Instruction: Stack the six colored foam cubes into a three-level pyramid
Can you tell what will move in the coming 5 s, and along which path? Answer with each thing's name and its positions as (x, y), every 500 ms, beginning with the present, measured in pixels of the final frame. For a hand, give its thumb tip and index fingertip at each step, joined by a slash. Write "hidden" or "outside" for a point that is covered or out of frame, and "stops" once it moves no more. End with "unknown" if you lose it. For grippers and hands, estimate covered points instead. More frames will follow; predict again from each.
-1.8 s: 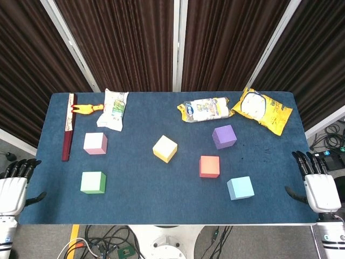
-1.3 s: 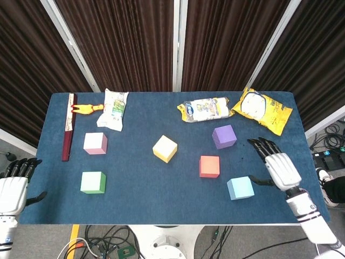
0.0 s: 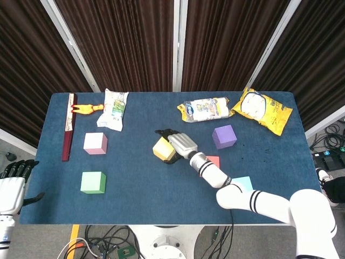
yellow foam cube: (164, 149) (165, 147) (165, 146) (163, 148) (163, 149) (161, 148) (157, 146) stops
left robot hand: (44, 193)/(39, 161) (43, 193)/(39, 162) (44, 193)/(39, 162) (45, 193)/(40, 161) (44, 193)/(40, 161) (44, 193)/(40, 161) (44, 193)/(40, 161) (45, 192)/(41, 161) (51, 187)/(49, 155) (73, 169)/(76, 137) (89, 154)/(93, 125)
right robot hand: (164, 161)/(155, 131) (163, 159)/(156, 130) (164, 156)/(157, 129) (166, 157)/(154, 132) (167, 158)/(154, 133) (163, 156)/(152, 131) (158, 154)/(149, 128) (158, 152)/(149, 127) (169, 150)/(158, 126) (206, 144)/(200, 116) (242, 144)/(239, 113)

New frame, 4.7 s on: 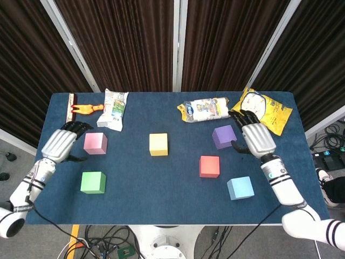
pink foam cube: (95, 144) (95, 144) (95, 144) (104, 142) (128, 141) (136, 143) (140, 144) stops
left robot hand: (87, 159)/(93, 128) (90, 152)/(93, 122) (92, 152)/(94, 128) (101, 150)/(99, 128) (125, 149)/(126, 128) (133, 151)/(134, 130) (137, 152)/(138, 131) (138, 152)/(140, 132) stops
right robot hand: (232, 142)/(229, 112) (248, 145)/(246, 114) (252, 145)/(251, 115) (257, 150)/(257, 120) (258, 151)/(258, 120) (259, 151)/(260, 121) (261, 151)/(262, 121) stops

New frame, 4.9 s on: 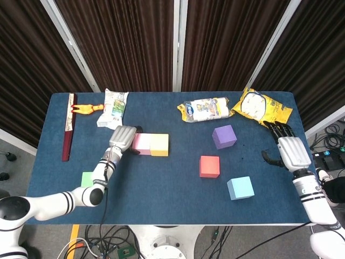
red foam cube: (209, 167) (209, 167) (209, 167) (209, 167) (208, 166) (198, 148) (188, 145) (180, 143) (177, 145) stops
left robot hand: (140, 153)/(142, 132) (135, 154)/(140, 125) (115, 152)/(118, 118) (100, 153)/(101, 115) (97, 154)/(98, 115) (95, 152)/(95, 113) stops
right robot hand: (263, 151)/(264, 121) (260, 153)/(261, 124) (241, 169)/(238, 136) (218, 177)/(212, 144) (207, 174)/(202, 146) (196, 156)/(192, 128) (186, 152)/(181, 125) (179, 150)/(172, 124) (175, 151)/(169, 125) (175, 152)/(168, 125) (180, 154)/(172, 123)

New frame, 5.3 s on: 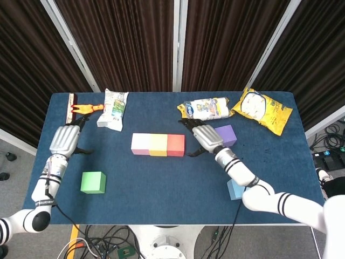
green foam cube: (93, 182) (93, 182) (94, 182) (95, 182) (94, 182) (94, 180) (100, 168) (122, 142) (141, 134) (148, 136) (149, 137)
left robot hand: (93, 152)/(91, 114) (84, 165)/(85, 128) (79, 186)/(80, 150) (88, 191)/(90, 155) (90, 194)/(92, 159) (93, 191)/(95, 165) (98, 177)/(98, 155) (120, 151)/(120, 128) (139, 143)/(140, 121) (146, 144)/(147, 122) (148, 146)/(149, 124)
right robot hand: (187, 154)/(178, 121) (222, 151)/(220, 115) (247, 150)/(251, 115) (247, 148)/(251, 111) (247, 149)/(252, 112) (248, 150)/(253, 114) (250, 152)/(254, 115) (252, 153)/(256, 116) (254, 153)/(258, 116) (256, 154)/(261, 117) (257, 154)/(262, 117)

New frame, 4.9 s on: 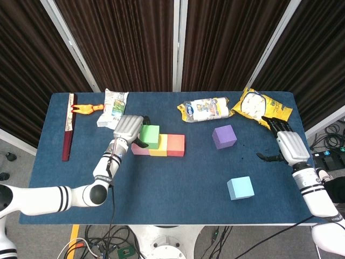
purple foam cube: (224, 137) (224, 137) (224, 137) (224, 137) (224, 137) (224, 137) (225, 134) (209, 136) (189, 131) (177, 135) (173, 138)
left robot hand: (148, 146)/(149, 124) (148, 146)/(150, 124) (144, 147)/(148, 119) (127, 146)/(131, 108) (99, 148)/(96, 107) (80, 151)/(72, 112) (79, 148)/(70, 110) (77, 150)/(68, 111) (76, 149)/(66, 111) (76, 149)/(65, 111) (74, 149)/(63, 111)
right robot hand: (257, 154)/(262, 117) (257, 154)/(262, 117) (256, 154)/(261, 118) (252, 157)/(254, 121) (241, 153)/(237, 120) (230, 148)/(223, 119) (225, 142)/(222, 121) (210, 145)/(208, 122) (190, 140)/(187, 117) (178, 144)/(175, 121) (174, 146)/(171, 123)

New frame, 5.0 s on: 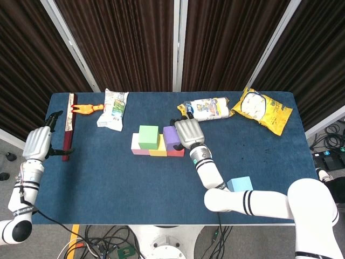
purple foam cube: (173, 138) (173, 139) (174, 139) (174, 139) (175, 139) (174, 138) (170, 139) (169, 139) (168, 138) stops
right robot hand: (174, 146)/(171, 123) (175, 151)/(168, 115) (184, 153)/(176, 122) (183, 151)/(178, 125) (180, 149)/(179, 125) (179, 148)/(179, 124) (175, 149)/(175, 125) (173, 149)/(174, 126) (172, 149)/(173, 125) (171, 149)/(171, 124) (171, 149)/(170, 122)

